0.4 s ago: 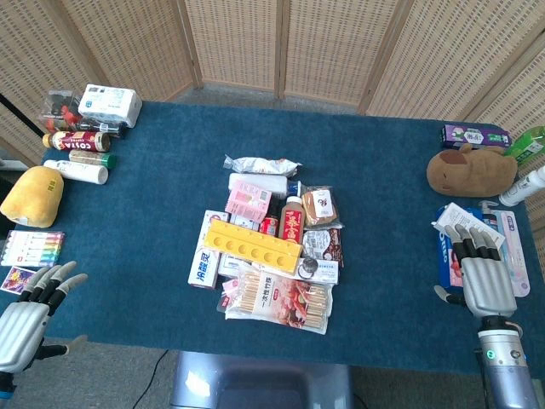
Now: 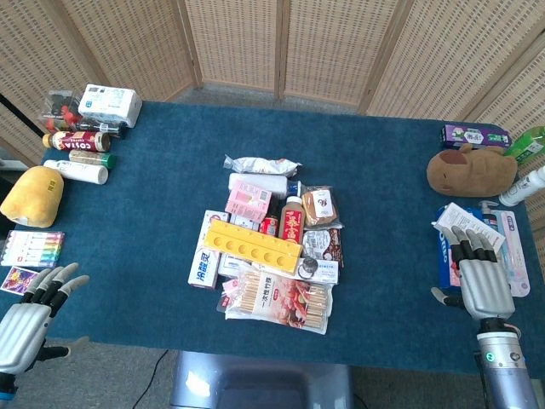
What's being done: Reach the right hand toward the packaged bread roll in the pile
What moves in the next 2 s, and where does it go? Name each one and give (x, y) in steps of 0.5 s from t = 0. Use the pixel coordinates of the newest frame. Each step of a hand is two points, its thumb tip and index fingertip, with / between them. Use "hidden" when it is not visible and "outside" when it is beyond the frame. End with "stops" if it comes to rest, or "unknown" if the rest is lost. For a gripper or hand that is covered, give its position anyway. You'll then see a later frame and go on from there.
left hand: (88, 338)/(89, 278) (90, 339)/(93, 278) (86, 338)/(86, 277) (79, 338)/(77, 277) (74, 339)/(72, 278)
right hand: (432, 289)/(444, 228) (394, 274)/(397, 214) (343, 241)/(336, 185) (332, 231)/(322, 183) (338, 221)/(330, 185)

